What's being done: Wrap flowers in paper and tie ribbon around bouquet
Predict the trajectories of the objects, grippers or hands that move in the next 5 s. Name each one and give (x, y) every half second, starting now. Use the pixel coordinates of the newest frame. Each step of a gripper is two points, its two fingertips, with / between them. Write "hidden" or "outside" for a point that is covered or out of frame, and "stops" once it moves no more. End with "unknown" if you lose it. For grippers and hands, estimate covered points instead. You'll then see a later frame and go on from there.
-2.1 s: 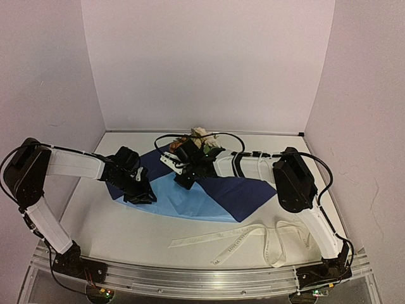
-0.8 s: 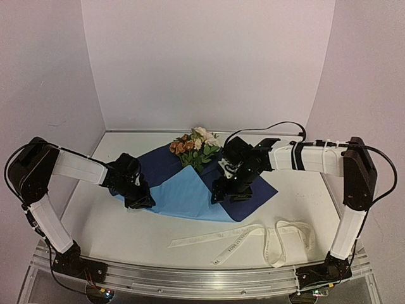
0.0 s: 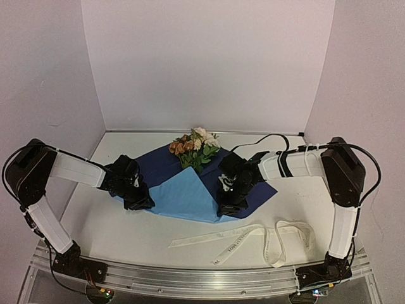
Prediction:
robot's left gripper: (151, 207)/(154, 205) (152, 220)/(155, 218) (151, 220)/(152, 220) (151, 220)/(151, 220) (151, 220)/(151, 220) (151, 220)/(151, 220) (151, 220)/(151, 220) (150, 220)/(150, 220) (144, 219)/(144, 219) (135, 219)/(136, 218) (129, 221)/(130, 220)
robot's right gripper: (219, 215)/(220, 215) (234, 219)/(234, 219) (238, 217)/(239, 217) (240, 208)/(253, 205) (205, 223)/(212, 222) (198, 225)/(204, 224) (214, 223)/(220, 222) (232, 221)/(238, 221) stops

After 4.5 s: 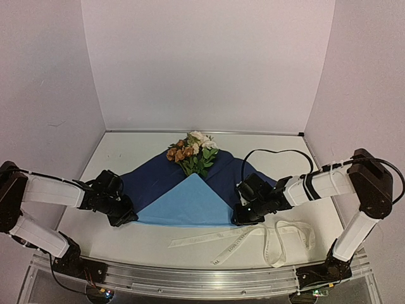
robot's left gripper: (135, 218)/(136, 218) (130, 221)/(130, 220) (127, 221)/(127, 221) (127, 221)/(127, 221) (109, 226)/(114, 220) (109, 222)/(117, 211) (115, 226)/(122, 215) (117, 226)/(124, 216) (116, 227)/(124, 217) (117, 221)/(124, 213) (120, 216)/(125, 210)
robot's right gripper: (234, 221)/(240, 221) (235, 221)/(241, 221) (236, 221)/(243, 221) (248, 227)/(255, 224) (251, 227)/(259, 222) (219, 213)/(227, 211) (175, 214)/(181, 215) (159, 214)/(164, 215) stops

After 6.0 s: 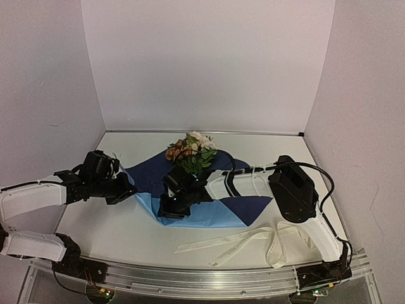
blue wrapping paper: (196, 188) (199, 187) (202, 187) (207, 185) (212, 187) (213, 188) (213, 188) (214, 188) (215, 188) (216, 187) (219, 187)
robot's left gripper: (136, 191)/(136, 191) (153, 188)/(153, 188) (155, 189)/(155, 189) (170, 188)/(170, 188) (196, 195)/(196, 195) (198, 200)/(198, 200) (198, 201)/(199, 201) (198, 201)/(201, 201) (188, 198)/(194, 199) (180, 210)/(181, 210) (183, 217)/(183, 217)
robot's right gripper: (159, 215)/(166, 216) (158, 215)/(169, 215) (168, 213)/(178, 214) (200, 207)/(208, 208) (218, 218)/(225, 220) (216, 191)/(229, 197) (208, 175)/(219, 183) (213, 177)/(213, 177) (220, 182)/(220, 182) (226, 182)/(226, 183) (230, 181)/(230, 181)

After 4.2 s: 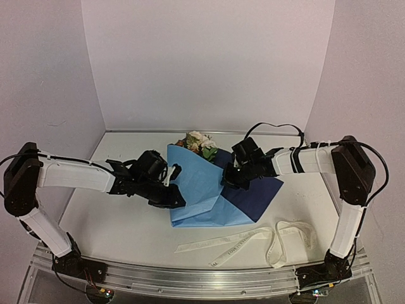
robot's left gripper: (182, 204)/(185, 204) (181, 214)/(182, 214) (182, 221)/(182, 221) (179, 224)/(180, 224) (190, 216)/(191, 216) (187, 224)/(188, 223) (186, 224)/(187, 224) (183, 226)/(184, 226) stops
robot's right gripper: (223, 183)/(223, 183) (227, 181)/(227, 181) (230, 181)/(230, 181) (230, 181)/(230, 181) (233, 184)/(233, 184) (236, 186)/(236, 186) (237, 185)/(242, 186) (247, 213)/(259, 215) (244, 217)/(254, 221) (238, 214)/(246, 216) (217, 222)/(219, 223)

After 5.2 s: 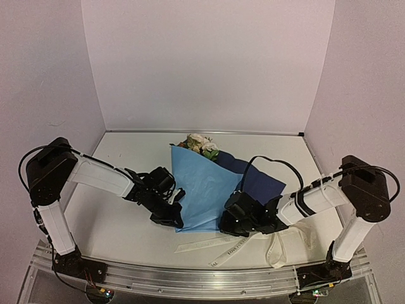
robot's right gripper: (220, 225)/(222, 226) (232, 225)/(234, 226) (256, 220)/(258, 222) (259, 221)/(268, 225) (265, 224)/(276, 226) (248, 224)/(260, 227) (245, 223)/(256, 227) (246, 222)/(256, 227) (250, 221)/(255, 222) (248, 218)/(260, 225) (248, 213)/(255, 220)

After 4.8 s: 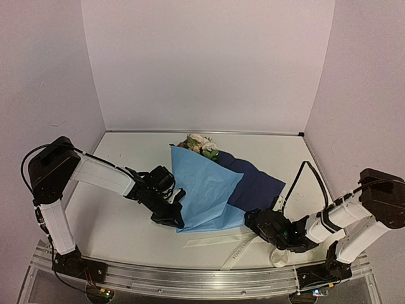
blue wrapping paper: (220, 192) (219, 191) (213, 190) (211, 189) (209, 189) (203, 186) (204, 187) (202, 186) (197, 185) (196, 187) (195, 189)
robot's left gripper: (183, 227)/(183, 227) (183, 227)/(183, 227) (180, 226)/(183, 226) (193, 202)/(197, 202) (209, 216)/(213, 217) (211, 218)/(214, 219) (206, 211)/(213, 214) (166, 197)/(172, 197) (163, 213)/(167, 213) (170, 214)/(172, 214) (172, 212)/(175, 212)
robot's right gripper: (247, 213)/(257, 222) (251, 218)/(253, 219) (242, 208)/(243, 208) (244, 211)/(244, 211) (241, 210)/(241, 210) (226, 199)/(226, 199) (228, 201)/(228, 201) (231, 204)/(231, 204) (206, 198)/(206, 198) (187, 207)/(187, 207) (191, 215)/(191, 215)

